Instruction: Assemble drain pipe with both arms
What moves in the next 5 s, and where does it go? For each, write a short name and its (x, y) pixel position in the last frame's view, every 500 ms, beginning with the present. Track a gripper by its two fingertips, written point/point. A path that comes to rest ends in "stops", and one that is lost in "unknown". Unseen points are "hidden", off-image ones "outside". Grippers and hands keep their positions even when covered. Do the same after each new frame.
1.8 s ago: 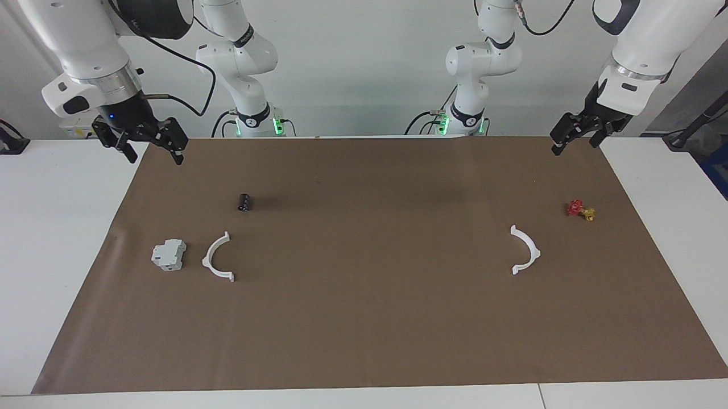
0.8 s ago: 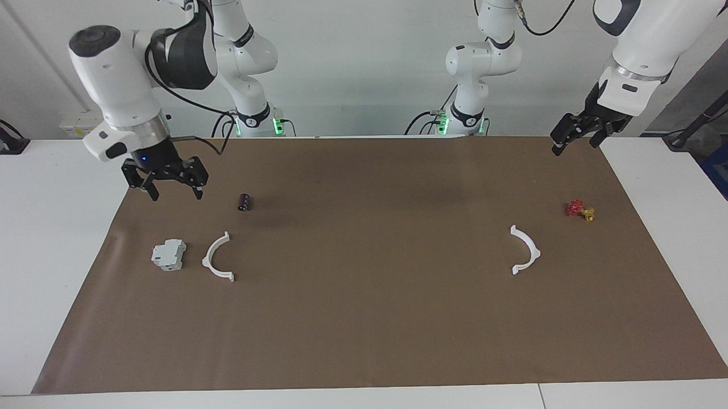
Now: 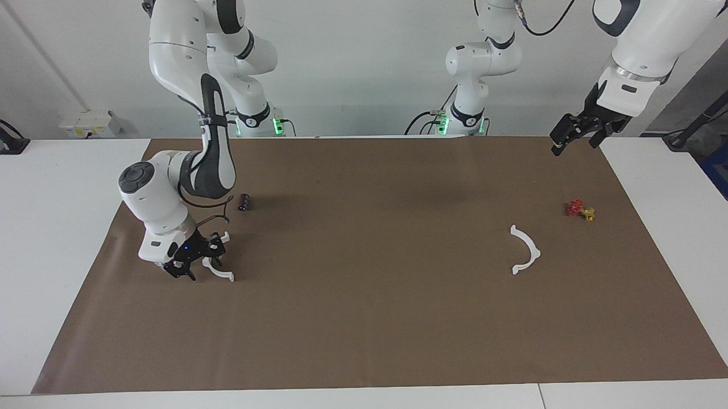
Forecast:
white half-ring pipe clamp: (217, 257) (217, 257) (225, 262) (282, 255) (329, 249) (349, 245) (356, 241) (360, 238) stops
robot's left gripper: (559, 152)/(594, 144) (559, 152)/(594, 144) (559, 151)/(594, 144) (559, 151)/(594, 143) (559, 151)/(594, 143) (559, 151)/(595, 144) (560, 152)/(595, 144) (560, 152)/(595, 144) (560, 152)/(595, 144) (561, 154)/(596, 146) (556, 191)/(589, 183)
robot's right gripper: (192, 277)/(219, 263) (204, 277)/(222, 267) (211, 275)/(213, 274) (266, 268)/(269, 267) (329, 264)/(331, 262) (349, 258)/(351, 256) (353, 255)/(354, 253) (356, 252)/(358, 250) (356, 251)/(359, 249) (347, 255)/(367, 240) (264, 245)/(300, 231)

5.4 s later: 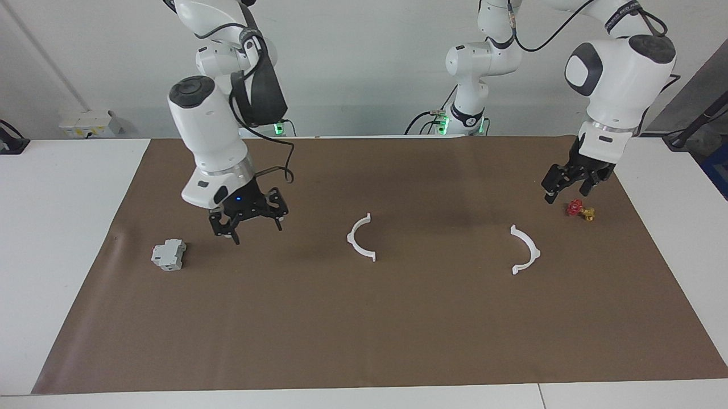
white half-ring pipe clamp: (527, 249) (527, 249) (527, 249) (527, 249) (518, 252) (495, 253) (435, 244) (392, 234) stops
robot's left gripper: (543, 226)/(572, 218) (528, 246)/(550, 234) (524, 251)/(546, 239) (528, 251)/(539, 244) (532, 248)/(534, 247) (503, 247)/(504, 246) (441, 237)/(443, 236) (395, 227)/(397, 226) stops
robot's right gripper: (206, 230)/(246, 223) (147, 180)/(188, 182) (134, 166)/(172, 170) (106, 159)/(146, 160) (126, 152)/(167, 155) (130, 152)/(172, 155) (121, 147)/(163, 150) (131, 148)/(172, 152) stops

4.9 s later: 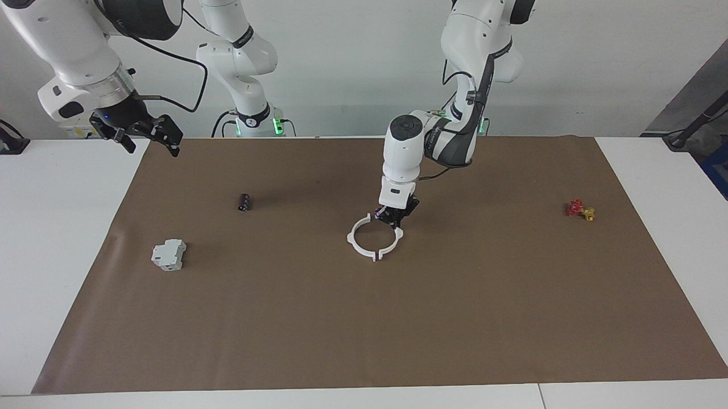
robot's left gripper: (393, 228)/(395, 227) (390, 228)/(392, 227) (390, 228)/(392, 227) (388, 228)/(389, 227) (388, 228)/(390, 227) (385, 230)/(392, 226) (378, 232)/(402, 220) (402, 233)/(428, 219) (518, 197)/(552, 188) (539, 169)/(576, 163) (536, 161)/(573, 159)

